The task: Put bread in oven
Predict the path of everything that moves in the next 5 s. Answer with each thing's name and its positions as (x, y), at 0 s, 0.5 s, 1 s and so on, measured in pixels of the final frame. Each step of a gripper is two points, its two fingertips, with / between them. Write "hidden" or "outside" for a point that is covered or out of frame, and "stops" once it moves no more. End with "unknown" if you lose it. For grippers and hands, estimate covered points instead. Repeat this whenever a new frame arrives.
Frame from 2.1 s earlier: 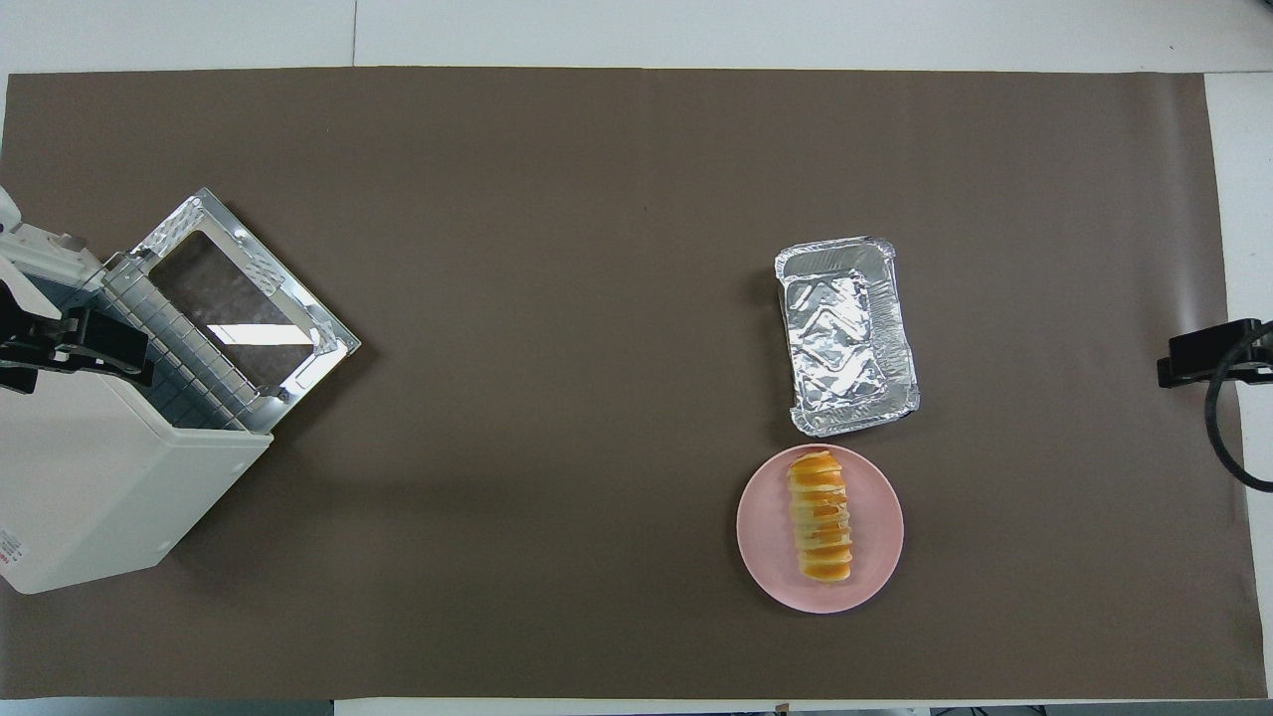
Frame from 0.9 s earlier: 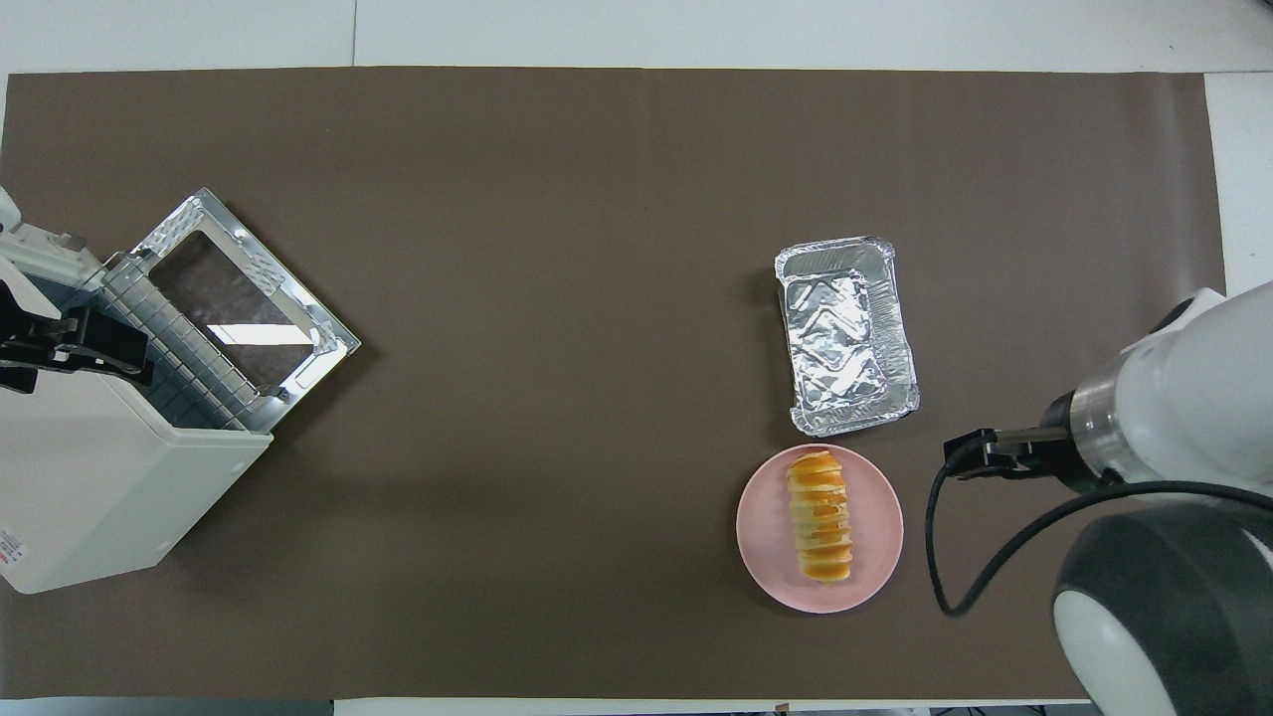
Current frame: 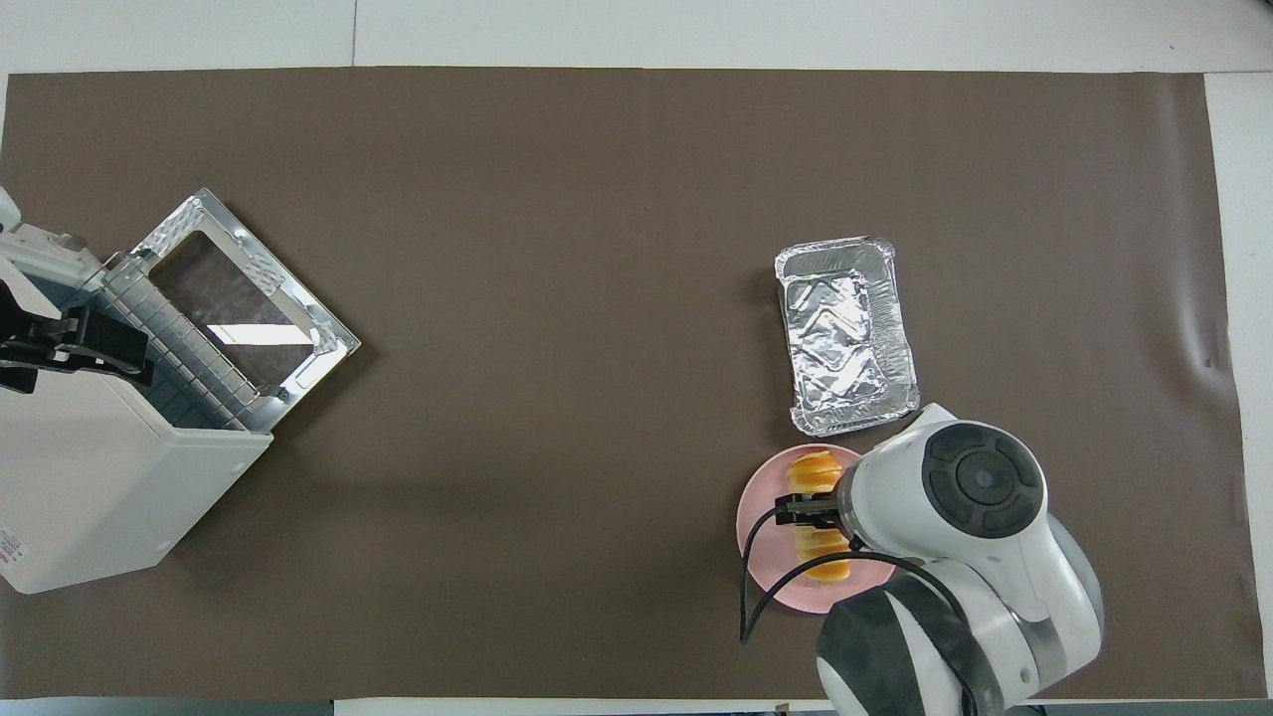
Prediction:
ridged yellow bread loaf: (820, 517) (820, 517) (820, 517) (818, 515) (816, 507) (844, 456) (893, 377) (870, 322) (839, 307) stops
robot's right gripper: (879, 515)/(799, 515) (854, 534)/(780, 538) (858, 519)/(787, 526) (841, 519)/(785, 526) (819, 514)/(800, 516) (855, 452)/(843, 453) (906, 377)/(894, 380) (875, 322)/(864, 325) (841, 309)/(831, 312) (856, 311)/(811, 322) (873, 313)/(804, 328)

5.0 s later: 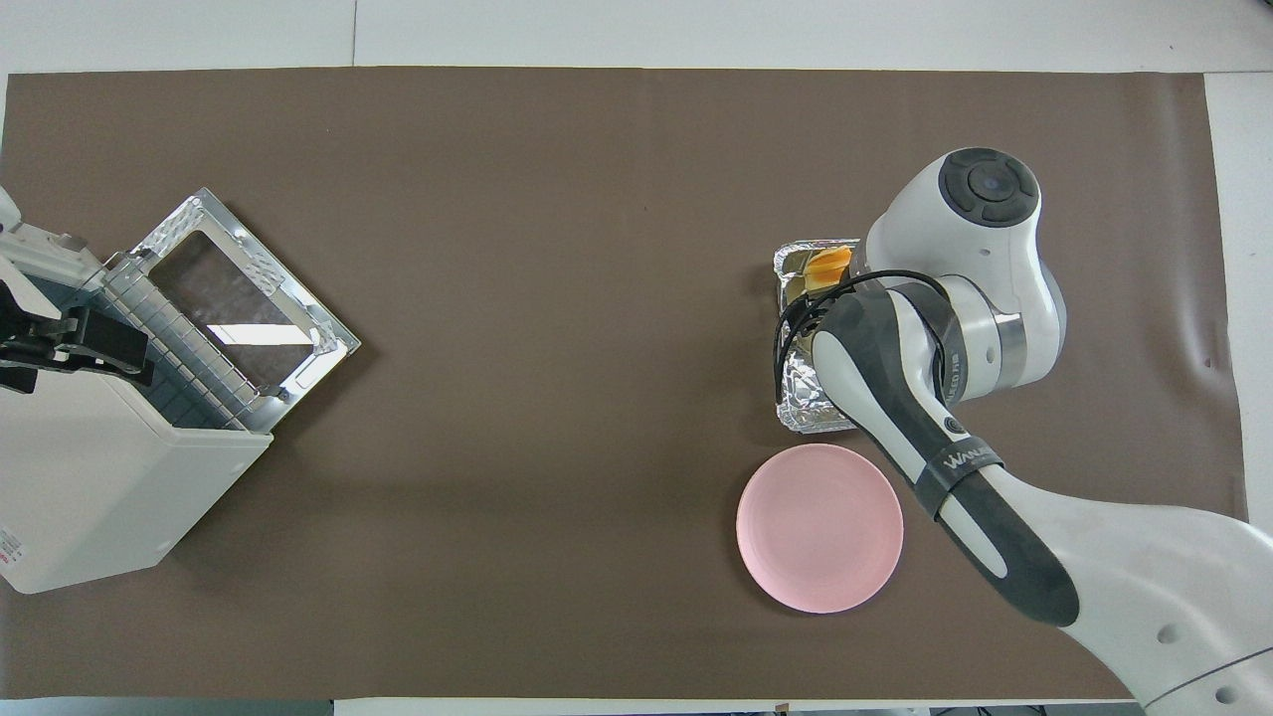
ridged yellow bread loaf: (837, 310) (837, 310) (837, 310) (837, 310) (840, 311) (847, 313) (844, 303) (818, 282) (711, 283) (572, 329) (526, 342)
aluminium foil tray: (839, 334) (839, 334) (839, 334) (839, 334) (842, 335) (851, 337) (845, 329) (815, 311) (706, 313) (563, 358) (513, 368)
robot's right gripper: (874, 313)/(805, 328) (918, 310)/(843, 323) (923, 322)/(853, 331) (932, 321)/(862, 332) (937, 321)/(875, 331) (902, 330)/(892, 332) (897, 319)/(895, 320) (872, 294)/(871, 294) (745, 313)/(744, 313) (600, 359)/(598, 359) (574, 369)/(573, 369)

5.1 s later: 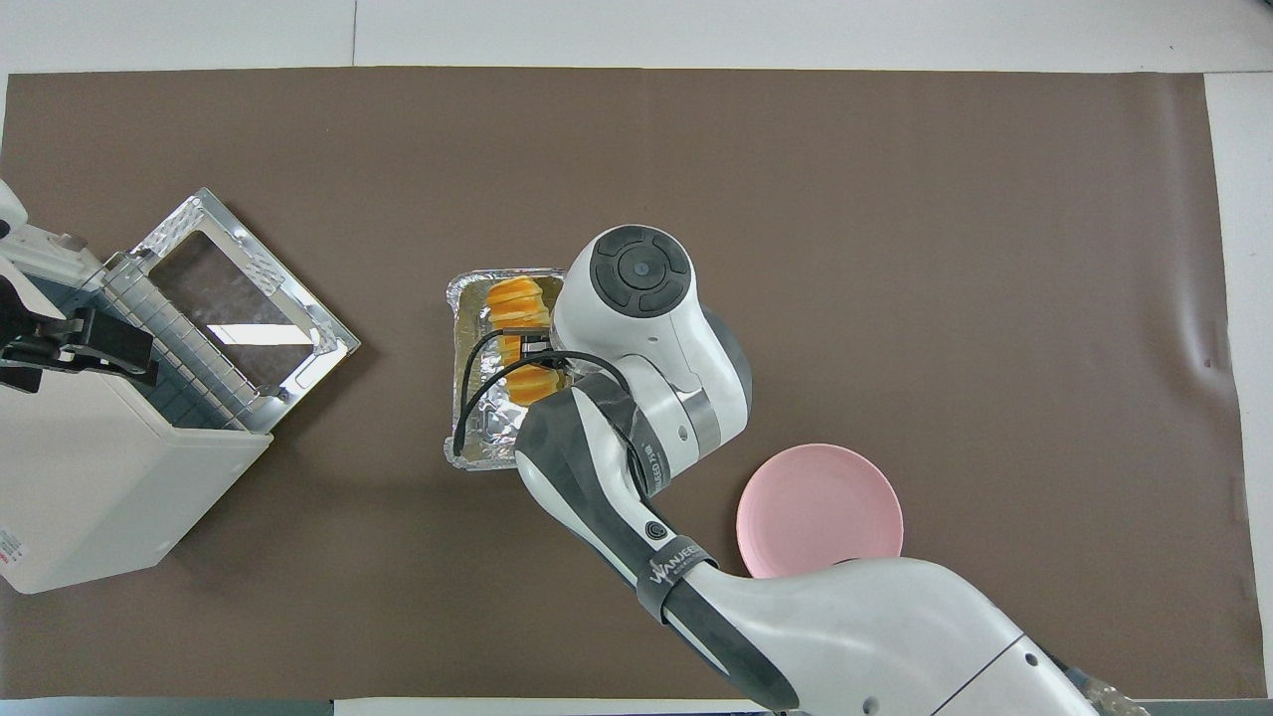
ridged yellow bread loaf: (523, 342) (520, 337) (523, 340) (525, 342) (525, 342) (525, 342) (525, 342) (524, 344) (477, 331) (342, 296) (224, 286)
aluminium foil tray: (509, 368) (509, 363) (512, 364) (513, 366) (513, 366) (513, 366) (513, 366) (514, 368) (467, 355) (327, 321) (212, 314)
robot's left gripper: (144, 372)/(34, 379) (145, 371)/(34, 379) (168, 352)/(59, 360) (367, 309)/(273, 309) (554, 316)/(472, 317) (635, 389)/(561, 385) (616, 375)/(546, 375) (600, 383)/(565, 384) (536, 369)/(535, 369) (397, 285)/(396, 285) (257, 264)/(256, 265)
robot's right gripper: (571, 368)/(570, 368) (568, 362)/(567, 361) (580, 365)/(536, 359) (686, 311)/(602, 289) (998, 223)/(909, 212) (1246, 301)/(1135, 303) outside/(1175, 356) outside/(1188, 332) stops

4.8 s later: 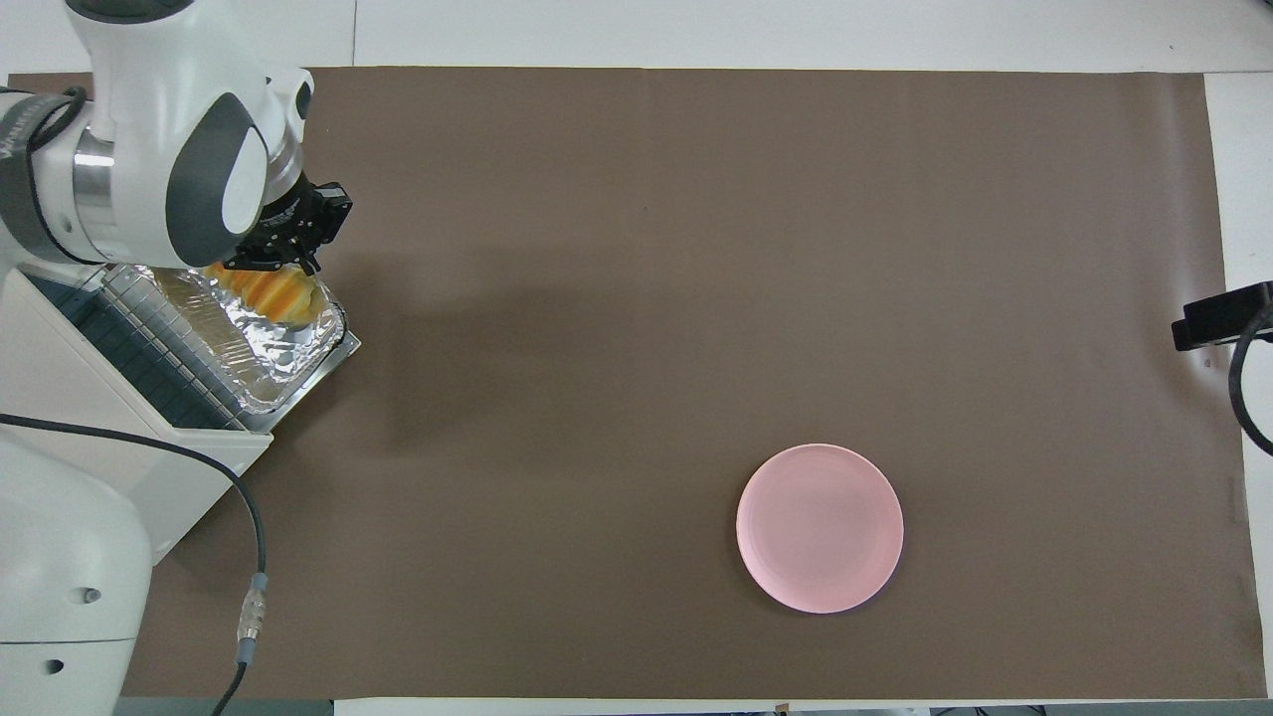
ridged yellow bread loaf: (241, 280) (193, 295) (146, 310) (153, 300) (139, 286) (127, 315) stops
aluminium foil tray: (225, 310) (189, 320) (152, 331) (152, 324) (128, 312) (111, 331) (111, 340) (117, 340) stops
robot's left gripper: (302, 262)/(301, 263) (238, 278)/(237, 278) (205, 293)/(204, 294) (211, 284)/(210, 285) (195, 276)/(193, 277) (187, 313)/(185, 313) (182, 336)/(180, 336) (191, 339)/(187, 340) (214, 316)/(141, 333) (212, 276)/(121, 297) (161, 246)/(61, 273)

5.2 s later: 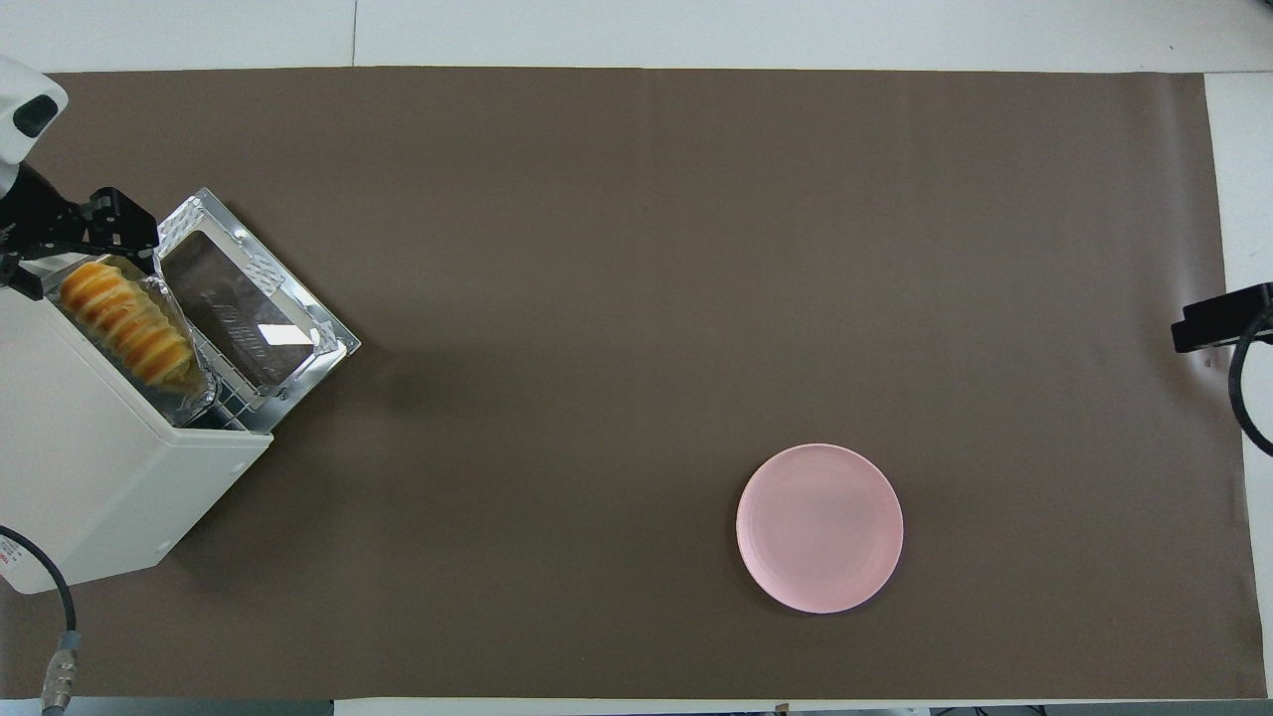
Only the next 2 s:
robot's left gripper: (142, 262)/(37, 287) (89, 311)/outside (80, 333)/outside (90, 355)/outside (96, 347)/outside

